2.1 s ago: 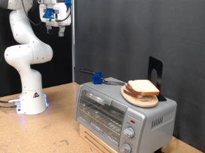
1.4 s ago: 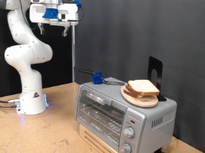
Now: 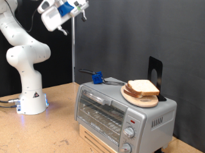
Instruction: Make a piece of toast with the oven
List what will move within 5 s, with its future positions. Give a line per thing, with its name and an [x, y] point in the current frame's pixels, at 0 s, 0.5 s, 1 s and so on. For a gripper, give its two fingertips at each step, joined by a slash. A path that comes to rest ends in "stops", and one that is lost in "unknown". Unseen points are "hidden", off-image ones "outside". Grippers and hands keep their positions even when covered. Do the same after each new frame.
glass oven door: [100, 117] [100, 117] [100, 117] [100, 117] [100, 117] [100, 117] [100, 117] [100, 117] [99, 118] [96, 120] [91, 126]
gripper: [69, 34]/[84, 23] [71, 39]/[85, 27] [71, 44]/[84, 30] [69, 64]/[83, 51] [70, 75]/[84, 61] [69, 83]/[84, 70] [71, 94]/[86, 83] [71, 102]/[87, 91] [70, 103]/[86, 92] [60, 106]/[77, 96] [45, 114]/[66, 107]

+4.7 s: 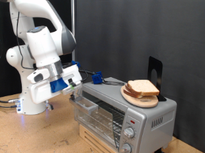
glass oven door: [94, 121] [89, 128] [85, 136] [82, 143] [81, 145] [81, 144] [80, 146] stops
gripper: [54, 108]/[73, 99] [43, 121]/[64, 114] [36, 135]/[59, 129] [32, 150]/[55, 144] outside [35, 148]/[57, 139] [31, 139]/[54, 131] [28, 133]/[49, 122] [30, 112]/[49, 97] [38, 101]/[55, 84] [56, 83]/[69, 68]

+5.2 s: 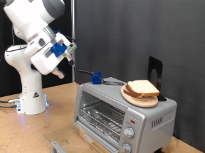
gripper: [63, 77]/[72, 66] [71, 70]/[77, 60] [84, 55]/[87, 49] [87, 45]/[90, 40] [81, 41]/[86, 34] [82, 46]/[87, 40] [86, 59]/[90, 53] [89, 69]/[92, 63] [90, 76]/[93, 70] [94, 78]/[95, 72] [94, 79]/[95, 74]

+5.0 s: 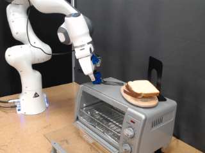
spatula with blue grip block: [100, 78] [100, 78] [100, 78] [100, 78] [100, 78] [100, 78] [100, 78] [100, 78] [100, 78] [100, 76] [101, 73]
gripper: [94, 79]/[95, 74] [95, 81]/[96, 75] [95, 81]/[97, 76] [96, 80]/[97, 77] [96, 80]/[97, 77] [95, 82]/[97, 76] [97, 81]/[98, 75] [96, 81]/[98, 75] [96, 81]/[98, 75] [97, 80]/[97, 76] [97, 77]/[98, 73]

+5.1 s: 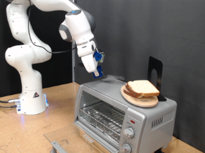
spatula with blue grip block: [101, 72] [99, 69] [93, 68] [85, 73] [84, 77] [86, 77] [92, 79] [97, 83] [101, 85] [103, 87] [102, 87]
gripper: [98, 74]/[99, 70] [97, 68]/[98, 64] [88, 70]/[91, 66] [76, 76]/[81, 71] [76, 79]/[80, 74] [78, 78]/[82, 72] [84, 80]/[88, 75] [90, 86]/[94, 80] [95, 89]/[99, 83] [97, 89]/[100, 83] [95, 90]/[98, 85]

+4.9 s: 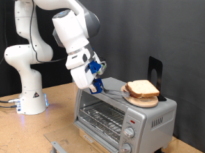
spatula with blue grip block: [102, 87] [101, 87] [102, 86] [102, 84] [104, 83] [107, 83] [110, 82] [114, 82] [119, 84] [122, 84] [124, 81]
slice of bread: [143, 88] [143, 88] [143, 88] [144, 88] [145, 88] [145, 88] [146, 89] [147, 89] [147, 89] [147, 89] [148, 86]
gripper: [96, 90]/[99, 84] [95, 90]/[98, 84] [95, 87]/[99, 81] [95, 86]/[99, 81] [97, 86]/[100, 80] [100, 85]/[102, 80] [102, 84]/[105, 79] [107, 84]/[110, 78] [113, 86]/[116, 81] [116, 86]/[118, 81] [117, 84]/[120, 78]

